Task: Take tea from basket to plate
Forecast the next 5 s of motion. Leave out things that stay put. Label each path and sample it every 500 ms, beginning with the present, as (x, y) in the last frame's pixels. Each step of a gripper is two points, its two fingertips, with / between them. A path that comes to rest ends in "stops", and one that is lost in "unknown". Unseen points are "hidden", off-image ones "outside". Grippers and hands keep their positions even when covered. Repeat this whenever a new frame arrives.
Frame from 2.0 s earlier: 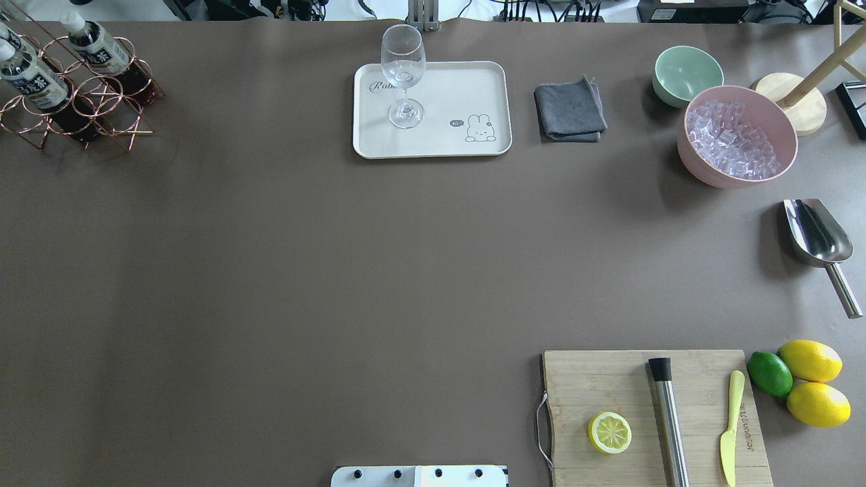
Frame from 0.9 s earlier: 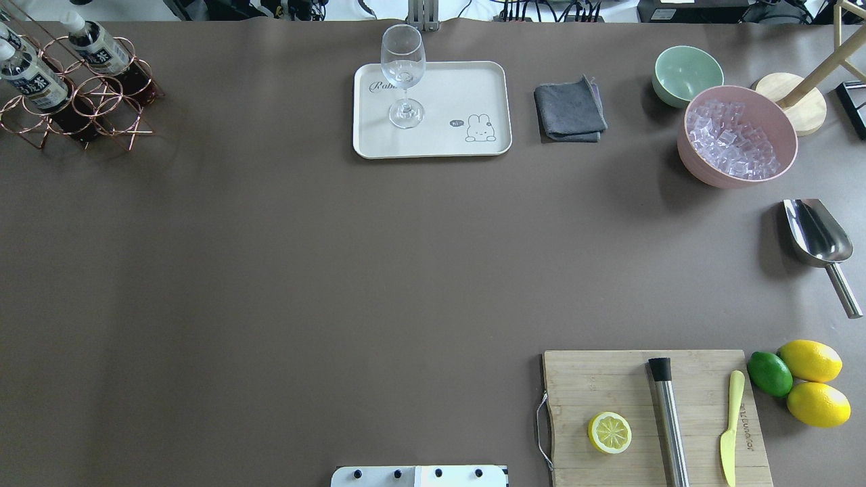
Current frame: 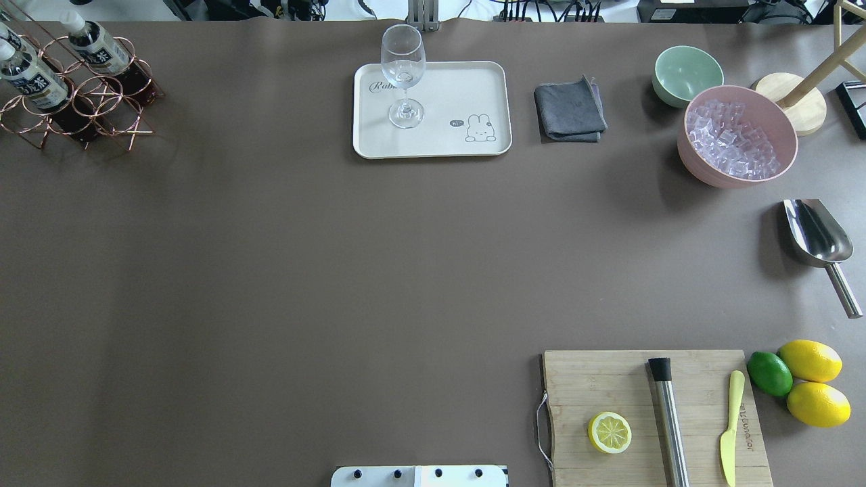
robot's right gripper: outside outside outside outside outside outside outside outside (804, 167)/(832, 149) (729, 172)/(748, 142) (706, 173)/(717, 134)

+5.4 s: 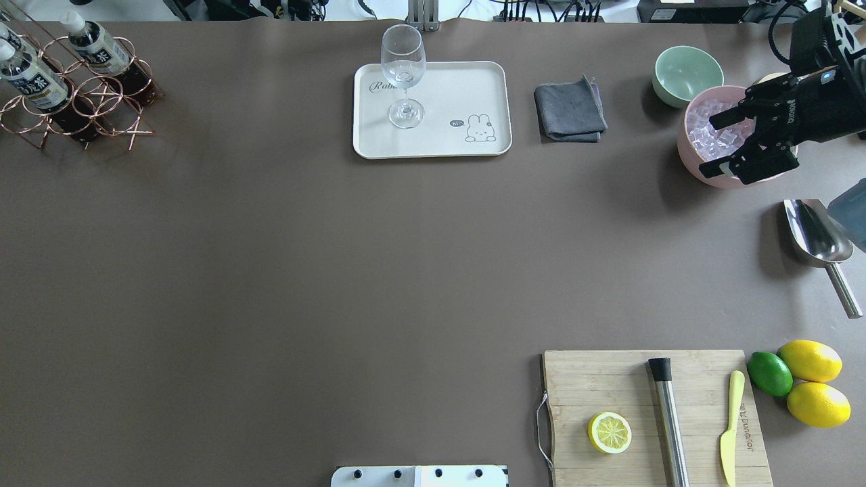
copper wire basket: (73, 92) (73, 92) (73, 92) (73, 99) (72, 126) (76, 157) (163, 156) (197, 226) (293, 240) (363, 255) (391, 261)
tea bottle with white cap: (111, 60) (111, 60) (111, 60) (110, 67) (108, 92) (116, 122) (212, 105) (253, 173) (346, 192) (414, 209) (443, 215)
tea bottle with white cap: (49, 92) (49, 92) (49, 92) (46, 100) (38, 127) (38, 159) (139, 166) (187, 237) (288, 257) (360, 273) (388, 279)
tea bottle with white cap: (19, 57) (19, 57) (19, 57) (18, 63) (13, 86) (14, 111) (94, 106) (122, 187) (223, 206) (297, 222) (328, 226)
robot's left gripper: outside outside outside outside outside outside (40, 60)/(40, 41) (121, 112)/(118, 93) (254, 166)/(251, 147) (345, 192)/(342, 175) (383, 208)/(381, 190)
robot's right gripper: (700, 171)/(708, 127) (704, 176)/(708, 128) (703, 176)/(705, 124) (703, 175)/(705, 123) (657, 186)/(663, 137) (589, 209)/(594, 154) (566, 228)/(565, 168) (570, 248)/(563, 188) (573, 253)/(566, 194) stops

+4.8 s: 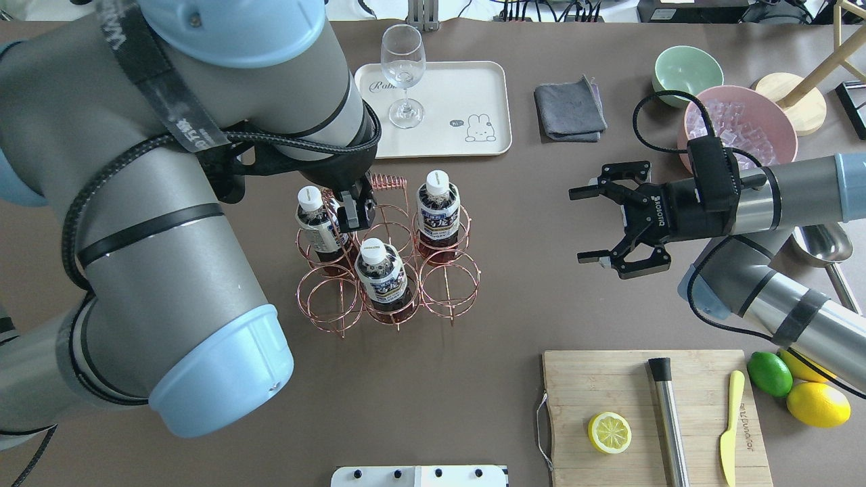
copper wire basket: (388, 264) (408, 267) (423, 261) stops
tea bottle with white cap: (438, 218) (458, 223) (472, 217) (471, 220) (472, 221) (475, 224) (475, 226) (475, 226) (476, 227) (476, 227) (478, 207)
tea bottle with white cap: (384, 281) (403, 285) (419, 280) stops
tea bottle with white cap: (323, 230) (344, 235) (359, 230) stops
robot's left gripper: (367, 204)/(365, 187) (395, 207)/(393, 189) (412, 203)/(410, 186) (415, 205)/(413, 188) (416, 208)/(413, 191) stops
robot's right gripper: (577, 256)/(569, 197) (577, 255)/(569, 197) (577, 255)/(569, 197) (569, 254)/(562, 195) (535, 240)/(531, 183) (502, 221)/(502, 168) (480, 220)/(483, 167) (469, 227)/(472, 177) (463, 218)/(465, 188) (464, 211)/(465, 191) (466, 185)/(468, 165)

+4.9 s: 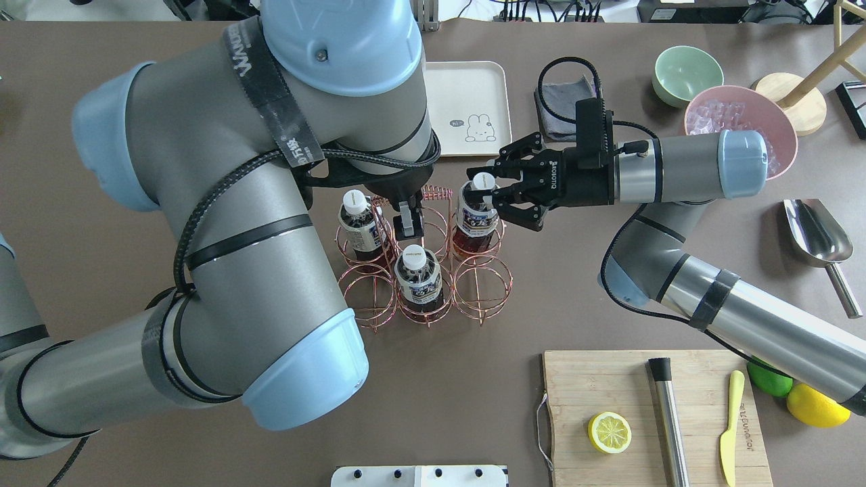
copper wire basket: (424, 262) (425, 258) (425, 258) (412, 250) (388, 234) (365, 219) (292, 195) (210, 169) (128, 143) (112, 124) (104, 109)
tea bottle with white cap: (478, 216) (482, 167) (494, 114) (498, 87) (495, 78) (493, 69) (487, 74) (480, 82) (473, 90) (471, 86) (470, 82)
tea bottle with white cap: (419, 284) (421, 280) (421, 280) (407, 271) (383, 255) (358, 239) (281, 212) (194, 182) (107, 152) (91, 131) (82, 115)
tea bottle with white cap: (363, 230) (360, 230) (360, 230) (348, 221) (326, 204) (304, 188) (231, 159) (148, 127) (65, 95) (52, 77) (47, 65)
robot's left gripper: (413, 214)/(411, 197) (413, 214)/(411, 197) (413, 214)/(411, 197) (412, 213)/(410, 196) (388, 176)/(385, 158) (325, 156)/(323, 138) (208, 139)/(208, 121) (90, 97)/(92, 80) (5, 50)/(9, 34) outside outside
robot's right gripper: (465, 195)/(467, 175) (471, 139)/(474, 118) (486, 62)/(490, 39) (492, 19)/outside (496, 2)/outside (480, 25)/(493, 12) (467, 34)/(481, 23) (464, 45)/(479, 34) (461, 54)/(475, 43) (462, 56)/(476, 46) (464, 57)/(501, 35)

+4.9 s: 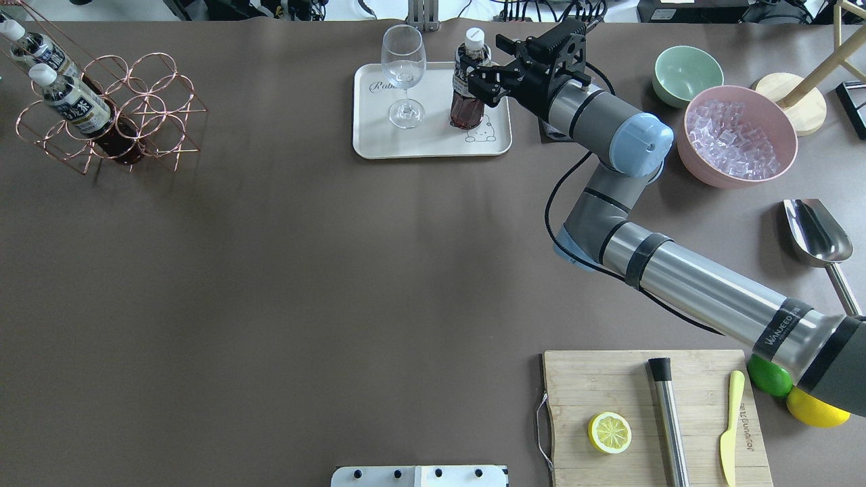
tea bottle with white cap: (88, 116) (67, 111) (74, 106) (61, 123) stops
tea bottle with white cap: (51, 65) (37, 64) (44, 61) (30, 78) stops
robot's left gripper: (0, 22)/(3, 8) outside outside outside outside outside outside outside outside outside outside
robot's right gripper: (461, 59)/(494, 39) (479, 40)/(517, 17) (502, 56)/(536, 33) (544, 80)/(577, 59) (635, 97)/(672, 90) (736, 123)/(783, 131) (843, 171)/outside outside outside outside outside

